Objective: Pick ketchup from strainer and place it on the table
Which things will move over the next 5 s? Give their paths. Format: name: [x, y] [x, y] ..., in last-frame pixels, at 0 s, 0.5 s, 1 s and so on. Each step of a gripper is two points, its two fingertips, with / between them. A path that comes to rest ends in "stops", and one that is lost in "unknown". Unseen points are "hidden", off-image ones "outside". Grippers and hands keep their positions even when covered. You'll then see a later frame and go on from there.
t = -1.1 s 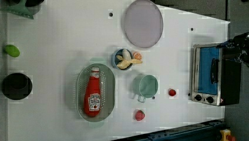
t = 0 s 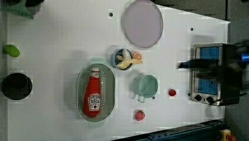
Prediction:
red ketchup bottle: [93, 94] [93, 94] [93, 94] [93, 94] [93, 94] [93, 94] [98, 101] [119, 91] [139, 81] [167, 68] [194, 59]
black robot gripper: [178, 66]/[195, 76] [121, 93]/[136, 97] [96, 101]/[108, 105] [90, 99]/[103, 100] [84, 100]/[100, 100] [87, 97]/[99, 98] [92, 101]/[106, 102] [112, 90]/[126, 93] [133, 79]/[147, 84] [163, 64]/[175, 72] [193, 53]/[201, 63]

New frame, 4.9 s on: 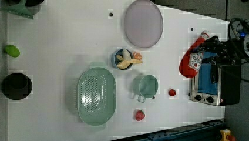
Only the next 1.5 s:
red ketchup bottle: [194, 56] [191, 66] [179, 68] [168, 73]
black robot gripper: [193, 51]/[202, 61] [190, 60]/[198, 70] [177, 64]/[185, 73] [166, 68]/[175, 78]

